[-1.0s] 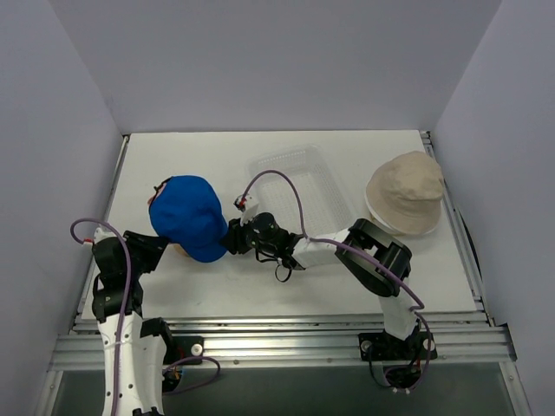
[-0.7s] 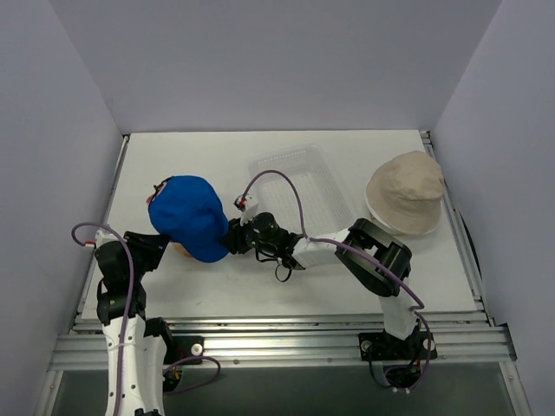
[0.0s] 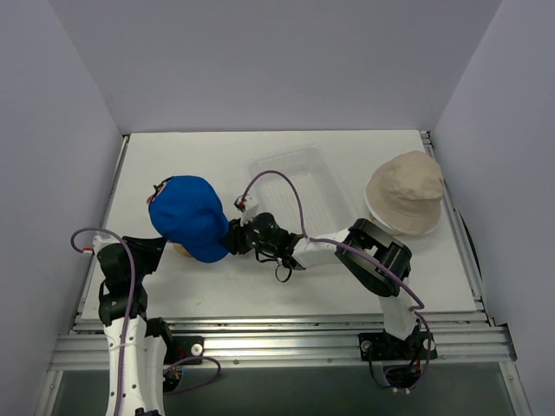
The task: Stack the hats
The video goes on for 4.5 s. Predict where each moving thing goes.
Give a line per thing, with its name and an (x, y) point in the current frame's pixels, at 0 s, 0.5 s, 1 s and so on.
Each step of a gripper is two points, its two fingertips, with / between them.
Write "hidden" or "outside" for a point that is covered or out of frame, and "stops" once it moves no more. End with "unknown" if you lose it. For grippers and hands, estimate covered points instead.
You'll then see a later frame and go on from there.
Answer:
robot's left gripper: (161, 244)/(163, 238) (123, 213)/(134, 199) (139, 184)/(153, 173) (149, 190)/(164, 182) (148, 198)/(162, 190) (144, 198)/(160, 188) (119, 162)/(143, 146) (197, 171)/(226, 170) (223, 194)/(249, 200) (224, 199)/(248, 206)
robot's right gripper: (221, 242)/(227, 238) (222, 243)/(228, 239) (223, 242)/(229, 239) (224, 241)/(230, 237) (223, 239)/(229, 236) (224, 239)/(230, 236) (228, 221)/(236, 216) (252, 209)/(286, 199) (286, 194)/(324, 191) (296, 192)/(334, 191)

